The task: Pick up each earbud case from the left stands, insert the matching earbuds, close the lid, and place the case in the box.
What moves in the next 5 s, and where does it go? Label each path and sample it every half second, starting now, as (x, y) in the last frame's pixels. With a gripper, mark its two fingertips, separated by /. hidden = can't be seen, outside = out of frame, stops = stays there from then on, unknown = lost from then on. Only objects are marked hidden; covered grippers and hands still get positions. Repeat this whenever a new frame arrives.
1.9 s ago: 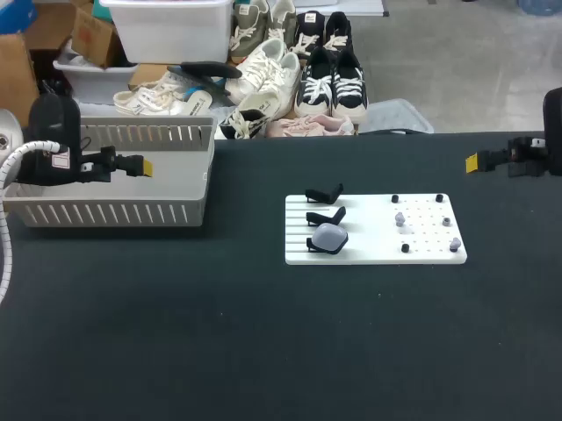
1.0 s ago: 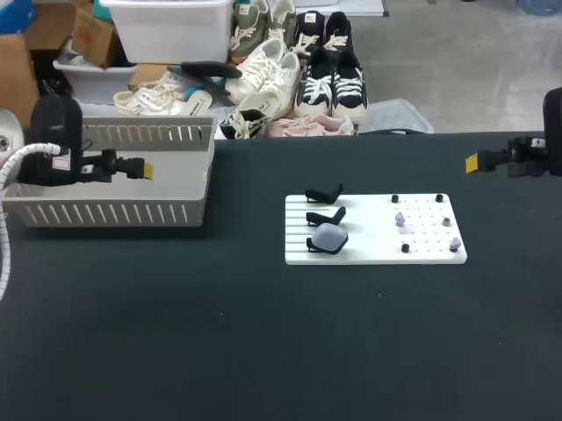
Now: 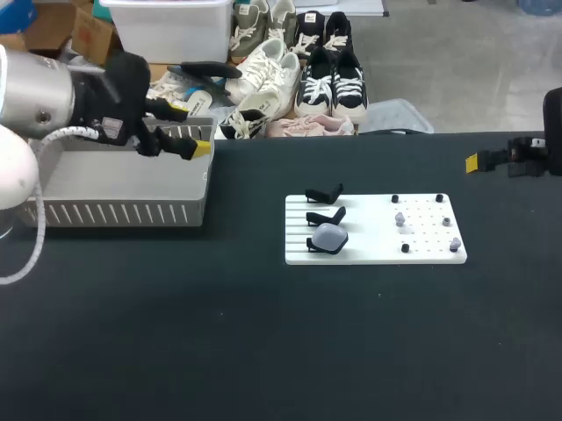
robot's left gripper: (182, 116)/(204, 146) (230, 140)/(239, 177) (260, 168)/(263, 207) (286, 186)/(288, 225) (302, 208)/(303, 235) (306, 218)/(307, 245) (313, 220)/(315, 249) (320, 221)/(322, 246) (320, 224)/(323, 245) (322, 227)/(324, 246) (322, 232)/(322, 242)

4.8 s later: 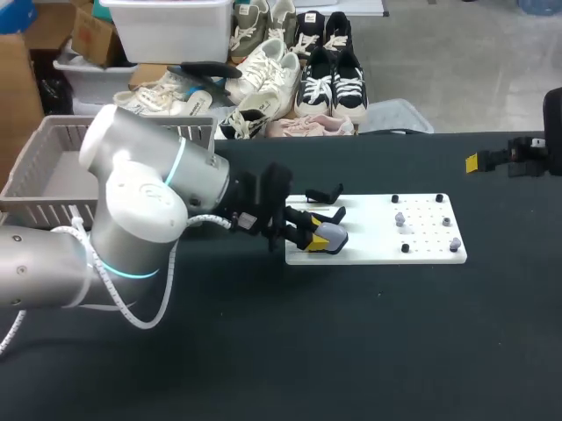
lavender earbud case: (330, 236) (324, 216) (321, 204) (323, 202) (325, 205) (324, 204) (327, 204) (335, 206) (340, 211) (340, 216) (339, 218)
robot's left gripper: (324, 232)/(324, 244) (319, 218)/(320, 228) (314, 195)/(314, 207) (319, 200)/(318, 213) (320, 201)/(319, 215) (320, 201)/(319, 215) (321, 201)/(320, 214) (332, 201)/(331, 215) (337, 206)/(336, 219) (336, 213)/(335, 226) (335, 215)/(334, 228)
robot's right gripper: (470, 166)/(509, 170) (470, 166)/(509, 170) (470, 166)/(509, 170) (470, 166)/(509, 170) (470, 166)/(509, 170) (470, 166)/(509, 170) (470, 167)/(509, 170) (460, 178)/(499, 174) (440, 204)/(477, 194) (407, 224)/(443, 206) (380, 233)/(418, 214)

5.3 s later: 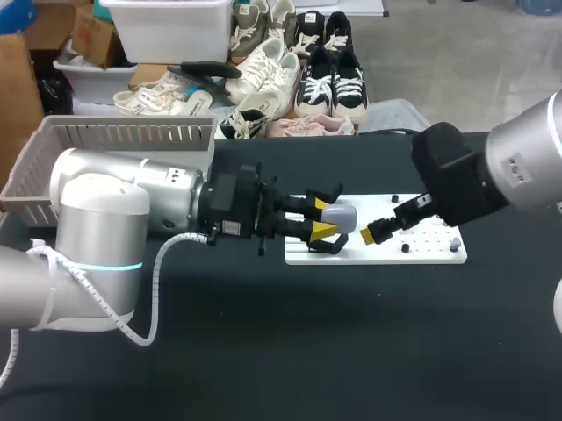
robot's right gripper: (367, 237)/(406, 216) (353, 233)/(391, 214) (347, 226)/(385, 207) (345, 227)/(383, 209) (345, 226)/(383, 209) (343, 218)/(382, 201) (361, 187)/(401, 165) (421, 207)/(469, 182) (447, 236)/(501, 214) (449, 248)/(485, 233) (450, 248)/(473, 239)

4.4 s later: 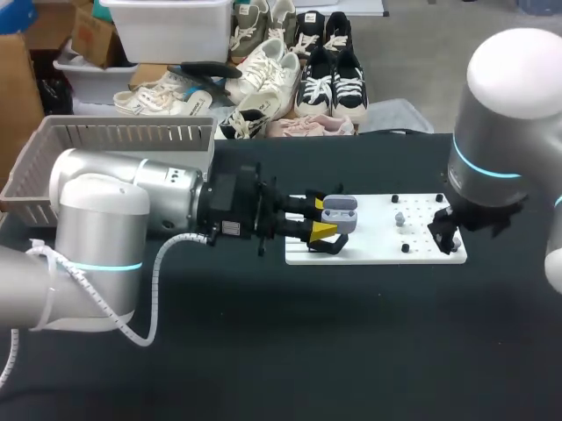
lavender earbud: (455, 243) (455, 243) (455, 243) (455, 243) (455, 243) (456, 242) (457, 241) (455, 226) hidden hidden hidden
robot's right gripper: (449, 248)/(490, 231) (451, 247)/(474, 237) (447, 251)/(471, 241) (448, 251)/(470, 242) (451, 250)/(469, 243) (456, 248)/(464, 245) (456, 247)/(464, 244) (454, 236)/(462, 233) (444, 219)/(453, 215) (419, 204)/(428, 198) (389, 203)/(396, 197)

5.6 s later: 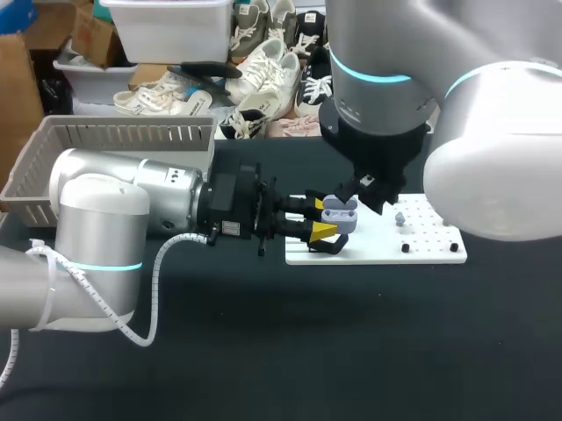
lavender earbud: hidden hidden (364, 203) (357, 203) (350, 203) (348, 205) stops
robot's right gripper: (379, 207)/(386, 200) (373, 206)/(383, 201) (361, 210)/(372, 207) (354, 210)/(365, 208) (347, 209)/(357, 209) (345, 209)/(356, 210) (341, 213)/(351, 214) (339, 211)/(349, 212) (342, 211)/(352, 213) stops

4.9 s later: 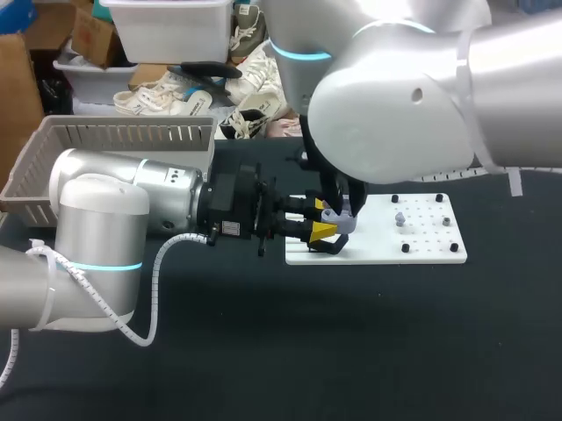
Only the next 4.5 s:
robot's right gripper: (345, 212)/(355, 213) (346, 214)/(355, 215) (339, 212)/(357, 215) (345, 191)/(375, 199) (383, 181)/(413, 192) (401, 178)/(430, 191) (397, 198)/(427, 211) (393, 209)/(418, 219) (393, 213)/(416, 221) (391, 214)/(411, 222)

